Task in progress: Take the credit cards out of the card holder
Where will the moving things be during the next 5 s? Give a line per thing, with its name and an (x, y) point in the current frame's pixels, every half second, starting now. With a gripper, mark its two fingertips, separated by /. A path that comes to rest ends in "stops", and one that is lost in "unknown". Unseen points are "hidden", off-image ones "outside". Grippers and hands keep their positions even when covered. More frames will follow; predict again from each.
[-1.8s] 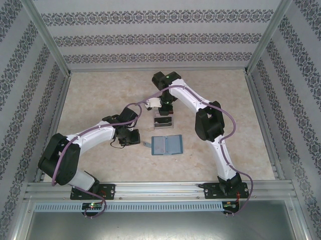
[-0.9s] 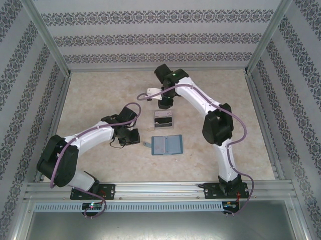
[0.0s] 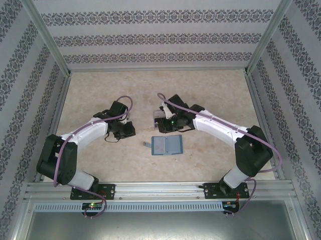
robot's left gripper: (132, 135)/(134, 134) (133, 133)/(135, 132) (134, 133)/(136, 133) (135, 134)/(137, 133) (143, 135)/(145, 135) (149, 137)/(150, 137) (148, 137)/(150, 137) (150, 140)/(151, 139) (149, 141)/(151, 141) (161, 146)/(162, 146) (163, 150)/(164, 150)
robot's right gripper: (160, 129)/(164, 128) (153, 142)/(157, 143) (151, 145)/(156, 146) (156, 146)/(161, 147) (161, 146)/(166, 146) (163, 146)/(169, 145) (165, 147)/(169, 146) (165, 144)/(166, 144) (161, 144)/(161, 144) (172, 149)/(173, 149) (178, 147)/(181, 147)

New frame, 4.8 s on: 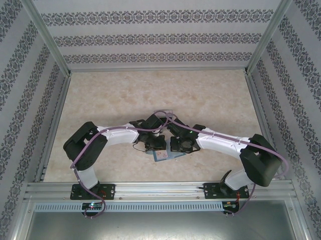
blue card holder wallet: (168, 149) (166, 149) (163, 148) (161, 148) stops
pale pink credit card: (161, 151) (158, 150) (156, 148) (154, 147) (154, 147) (153, 146) (153, 146) (153, 146) (155, 146) (157, 146) (158, 146)
robot's left gripper: (164, 149)/(165, 149) (162, 150)/(164, 149) (159, 147)/(161, 147) (167, 148)/(168, 148) (168, 147)/(169, 147) (160, 139)/(161, 139) (149, 143)/(150, 143) (147, 147)/(148, 146) (147, 147)/(148, 147) (147, 147)/(148, 147) (148, 144)/(149, 144)
robot's right gripper: (175, 148)/(176, 148) (180, 148)/(185, 148) (176, 151)/(178, 152) (175, 151)/(176, 151) (176, 148)/(179, 149) (170, 143)/(173, 143) (155, 143)/(157, 144) (153, 144)/(156, 145) (156, 146)/(158, 147) (158, 146)/(162, 146) (158, 143)/(162, 143)

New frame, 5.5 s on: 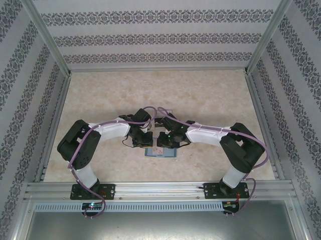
pale pink credit card: (158, 146) (159, 146) (158, 146) (157, 146) (157, 146) (158, 146) (161, 146) (169, 136) (167, 122) (165, 115) (164, 113)
robot's left gripper: (150, 147)/(151, 147) (150, 147)/(151, 147) (150, 147)/(151, 147) (150, 147)/(151, 147) (150, 147)/(151, 147) (150, 147)/(151, 147) (150, 147)/(151, 146) (149, 147)/(150, 147) (146, 143)/(147, 143) (135, 146)/(136, 145) (131, 146)/(133, 146)
robot's right gripper: (159, 145)/(162, 146) (160, 146)/(164, 146) (161, 146)/(166, 147) (159, 146)/(163, 147) (158, 145)/(160, 146) (159, 146)/(160, 146) (163, 144)/(164, 144) (172, 137)/(172, 137) (169, 119)/(169, 119) (167, 113)/(167, 113) (164, 111)/(164, 111)

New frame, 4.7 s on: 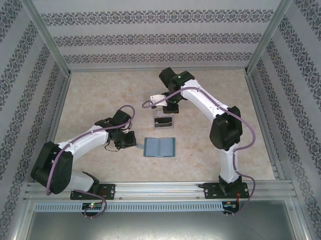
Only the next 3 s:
robot's left gripper: (133, 145)/(134, 145) (130, 146)/(132, 146) (130, 146)/(131, 146) (125, 145)/(132, 144) (99, 126)/(116, 122) (85, 121)/(102, 118) (93, 114)/(110, 113)
robot's right gripper: (165, 112)/(165, 112) (163, 111)/(163, 111) (163, 114)/(163, 113) (165, 110)/(165, 103) (197, 113)/(212, 104) (205, 112)/(221, 111) (207, 108)/(224, 108)

